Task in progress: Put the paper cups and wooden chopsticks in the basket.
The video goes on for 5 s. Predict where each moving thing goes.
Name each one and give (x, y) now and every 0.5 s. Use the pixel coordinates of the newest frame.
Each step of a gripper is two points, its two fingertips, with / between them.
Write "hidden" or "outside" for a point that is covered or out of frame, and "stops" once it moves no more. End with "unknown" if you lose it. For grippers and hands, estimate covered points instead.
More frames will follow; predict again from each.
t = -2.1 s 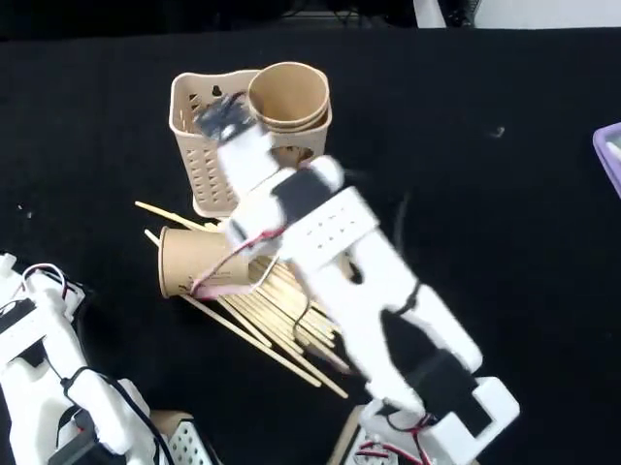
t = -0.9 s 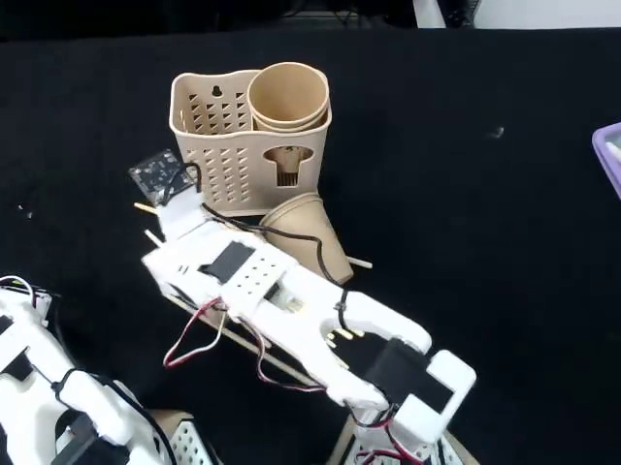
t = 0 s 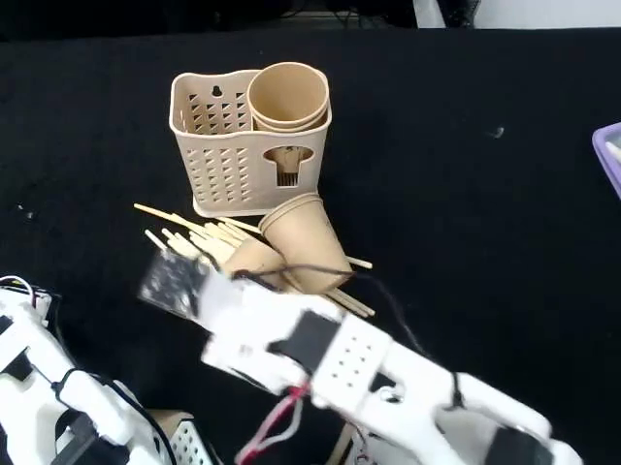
brown paper cup: (237, 281) (233, 278) (233, 275) (208, 282) (207, 283) (210, 288) (300, 150) (282, 59) (275, 72) (279, 80) (283, 90)
right gripper: (202, 325)/(231, 281) (233, 318)/(273, 268) (246, 308)/(284, 238) (225, 311)/(254, 244) (219, 299)/(230, 256) (226, 282)/(233, 269) (340, 131)/(353, 118) (320, 36)/(332, 34) (307, 59)/(319, 54) (309, 78)/(324, 70) (304, 111)/(326, 102)

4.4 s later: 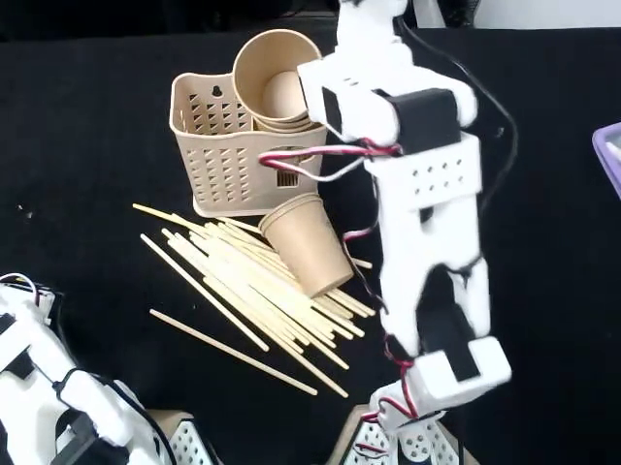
brown paper cup: (278, 78) (282, 88) (286, 97) stops
brown paper cup: (307, 244) (307, 244) (307, 244) (307, 248) (307, 252) (316, 269) (348, 317) (376, 312) (379, 257) (382, 229) (345, 164)
right gripper: (310, 71)/(324, 64) (305, 105)/(326, 96) (300, 139)/(328, 127) (295, 172)/(322, 158) (290, 206)/(315, 187) (299, 243)/(317, 226) (345, 277)/(355, 271) (397, 280)/(407, 277) (404, 245)/(415, 243) (407, 220)/(419, 217) (374, 153)/(386, 151)

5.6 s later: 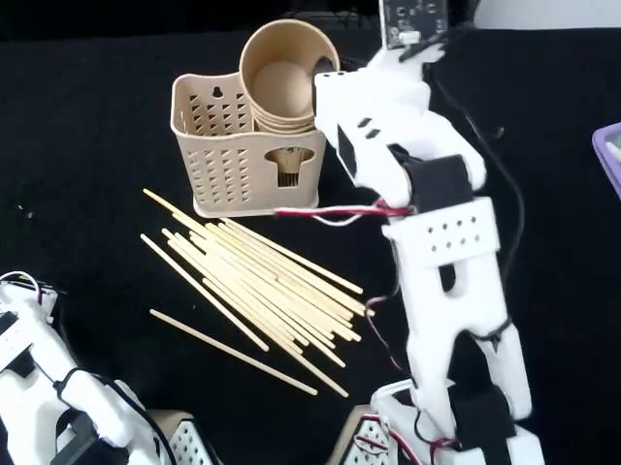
brown paper cup: (289, 73) (288, 77) (286, 91) stops
wooden chopstick: (234, 352) (234, 352) (234, 352) (234, 351) (234, 350) (234, 349) (230, 343) (222, 327) (213, 311) (201, 281) (199, 266)
wooden chopstick: (205, 293) (205, 293) (205, 293) (205, 294) (203, 300) (202, 306) (206, 311) (217, 312) (228, 313) (230, 297) (228, 285)
wooden chopstick: (276, 338) (276, 338) (276, 338) (275, 339) (271, 346) (266, 353) (264, 353) (263, 345) (262, 337) hidden hidden
right gripper: (322, 61)/(335, 59) (320, 69)/(338, 67) (314, 107)/(349, 106) (269, 258)/(297, 243) (256, 297)/(279, 275) (243, 337)/(261, 308) (235, 354)/(248, 325) (231, 339)/(242, 318) (228, 324)/(235, 312) (223, 297)/(230, 289) (223, 283)/(231, 275)

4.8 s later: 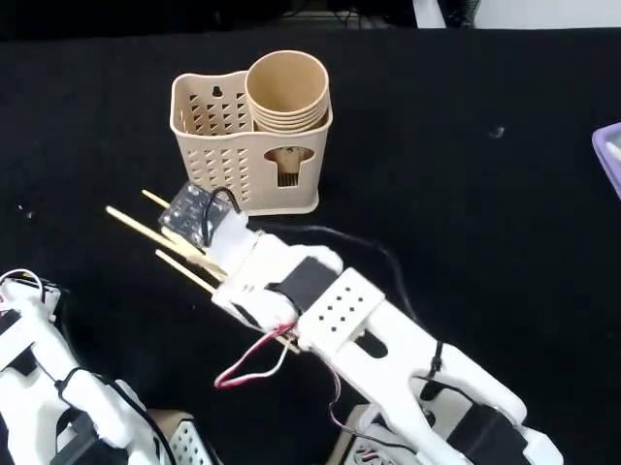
wooden chopstick: (192, 257) (210, 279) (229, 302) (236, 317) (223, 342) (222, 344) (218, 343) (207, 274) (192, 161) (182, 74) (196, 97)
wooden chopstick: (228, 281) (228, 290) (228, 300) (226, 311) (219, 326) (216, 329) (210, 334) (206, 269) (195, 155) (184, 67) (197, 87)
wooden chopstick: hidden hidden (272, 329) (281, 343) stops
right gripper: (219, 277)/(227, 269) (230, 293)/(237, 283) (240, 309)/(247, 298) (257, 325)/(264, 312) (254, 341)/(271, 312) (231, 349)/(242, 323) (218, 348)/(224, 333) (207, 276)/(212, 268) (184, 150)/(194, 142) (168, 52)/(183, 44) (201, 116)/(223, 102)

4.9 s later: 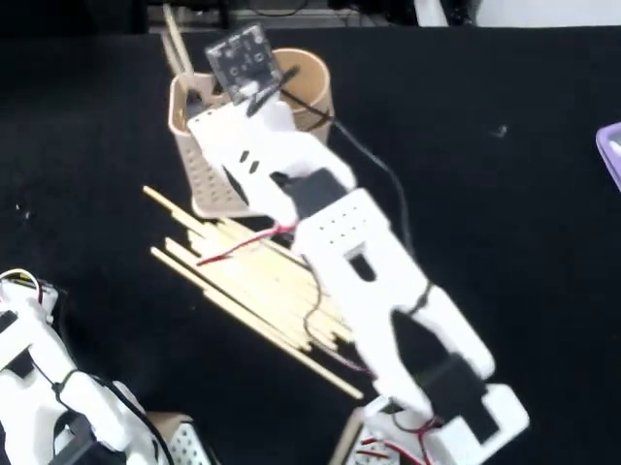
wooden chopstick: (194, 93) (204, 112) stops
wooden chopstick: (194, 81) (207, 110) stops
wooden chopstick: (283, 344) (283, 344) (274, 345) (264, 347) (248, 342) (231, 336) (237, 342) (247, 350) (258, 359) stops
pile of wooden chopsticks: (264, 281) (264, 281) (260, 284) (257, 286) stops
right gripper: (190, 90)/(212, 78) (243, 219)/(268, 201) (248, 267)/(266, 251) (253, 316)/(264, 300) (247, 332)/(256, 315) (238, 340)/(246, 321) (238, 340)/(247, 322) (241, 338)/(249, 322) (244, 336)/(252, 322) (239, 326)/(246, 314) (263, 330)/(273, 312)

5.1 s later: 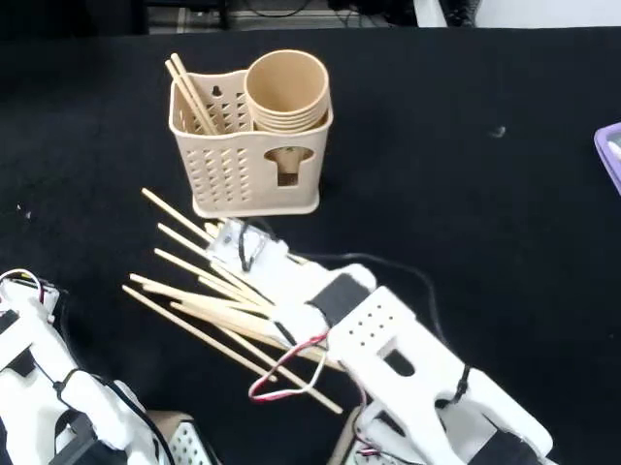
wooden chopstick: (261, 358) (261, 358) hidden hidden hidden (252, 366) hidden hidden hidden (229, 208) (199, 107)
right gripper: (269, 331)/(280, 312) (247, 353)/(262, 327) (238, 360)/(251, 334) (229, 368)/(240, 341) (234, 364)/(242, 344) (224, 358)/(230, 345) (221, 364)/(229, 345) (222, 363)/(229, 346) (227, 324)/(232, 315) (238, 244)/(246, 237) (190, 104)/(203, 95)

